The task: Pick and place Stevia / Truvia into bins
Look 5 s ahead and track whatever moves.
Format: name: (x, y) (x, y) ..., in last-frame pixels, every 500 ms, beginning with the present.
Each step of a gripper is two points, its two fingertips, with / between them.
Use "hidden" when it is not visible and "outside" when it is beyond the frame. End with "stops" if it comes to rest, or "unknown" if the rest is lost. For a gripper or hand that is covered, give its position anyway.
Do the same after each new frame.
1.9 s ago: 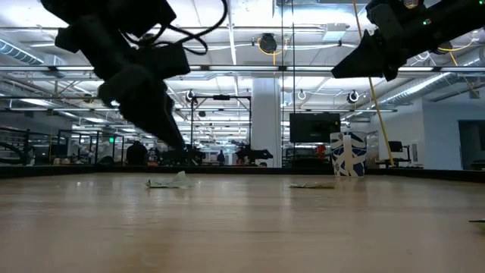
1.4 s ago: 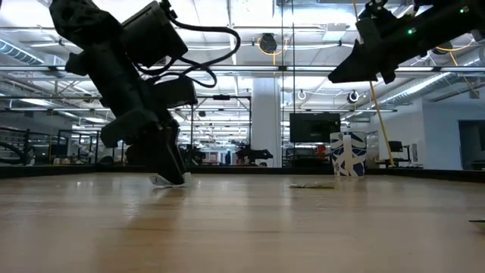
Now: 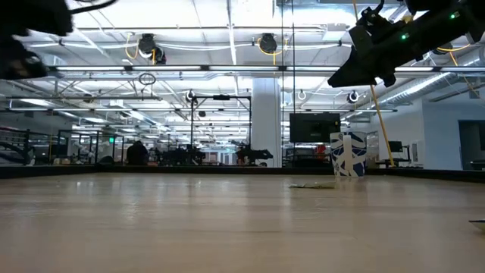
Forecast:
pale green sweetener packet: (311, 186) (311, 186) (311, 186) (311, 186) (311, 186) (311, 186) (311, 186) (312, 186) (312, 185) (303, 170) (295, 155)
robot's left gripper: outside outside outside outside outside (105, 51)/(103, 45) (121, 62)/(120, 58) (128, 68)/(129, 65) stops
robot's right gripper: (331, 78)/(334, 80) (331, 78)/(334, 80) (331, 78)/(334, 80) (330, 78)/(332, 80) (317, 76)/(318, 79) (318, 109)/(311, 110) (342, 153)/(328, 151) (342, 174)/(330, 168) (341, 177)/(331, 171) (336, 185)/(328, 180) (323, 175)/(322, 174)

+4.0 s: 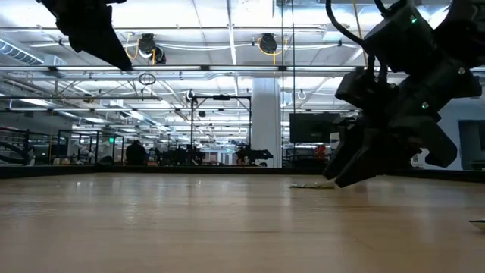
pale green sweetener packet: (312, 185) (303, 170) (295, 155) hidden hidden hidden hidden hidden hidden hidden hidden
robot's left gripper: (129, 69)/(130, 66) (129, 69)/(130, 66) (129, 69)/(130, 66) (129, 69)/(130, 66) (130, 69)/(131, 66) (138, 62)/(139, 58) stops
robot's right gripper: (341, 177)/(331, 171) (336, 185)/(328, 180) (323, 175)/(322, 174) (355, 65)/(355, 65) outside outside outside outside outside outside outside

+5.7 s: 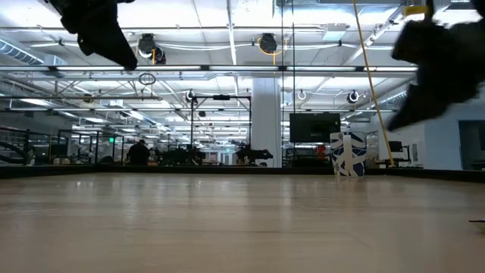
robot's left gripper: (135, 69)/(135, 65) (31, 138)/(14, 129) outside outside outside outside outside outside outside outside (57, 185)/(56, 186)
robot's right gripper: (392, 118)/(390, 121) (323, 80)/(323, 82) (316, 85)/(318, 86) (315, 87)/(317, 87) (313, 82)/(315, 83) stops

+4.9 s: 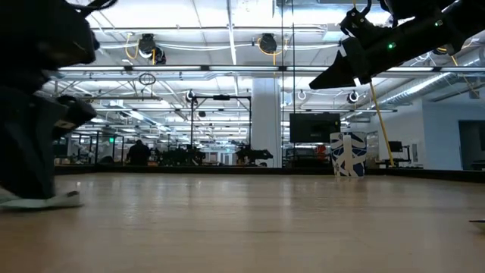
robot's left gripper: (31, 205)/(30, 206) (23, 84)/(22, 84) outside outside outside outside (41, 49)/(30, 35) (96, 53)/(90, 46) (119, 65)/(117, 62) (122, 69)/(120, 67) (122, 69)/(120, 66)
robot's right gripper: (313, 82)/(315, 83) (313, 82)/(315, 83) (313, 82)/(315, 83) (313, 82)/(315, 83) (312, 83)/(314, 83) (312, 82)/(313, 83) (313, 41)/(310, 47) (420, 121)/(406, 127) outside outside outside

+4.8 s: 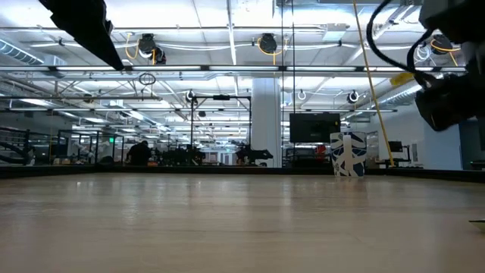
robot's left gripper: (122, 69)/(120, 66) (122, 69)/(120, 66) (122, 70)/(120, 67) (124, 69)/(122, 66) (125, 68)/(123, 66) (125, 68)/(124, 66) (125, 68)/(124, 66) (135, 61)/(133, 58) stops

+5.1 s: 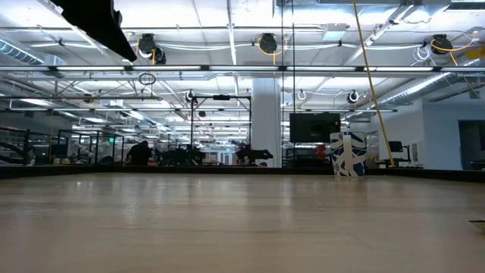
robot's left gripper: (136, 60)/(133, 57) (136, 60)/(133, 57) (136, 60)/(133, 57) (136, 60)/(133, 58) (136, 60)/(133, 57) (152, 50)/(152, 45) (211, 78)/(210, 67) (269, 87)/(267, 65) (271, 80)/(269, 63) (267, 96)/(269, 87) (267, 98)/(269, 88)
robot's right gripper: outside outside outside outside outside (432, 72)/(432, 72) (334, 91)/(334, 91) (328, 87)/(328, 87) (400, 74)/(382, 87) (483, 118)/(439, 139) outside/(462, 210)

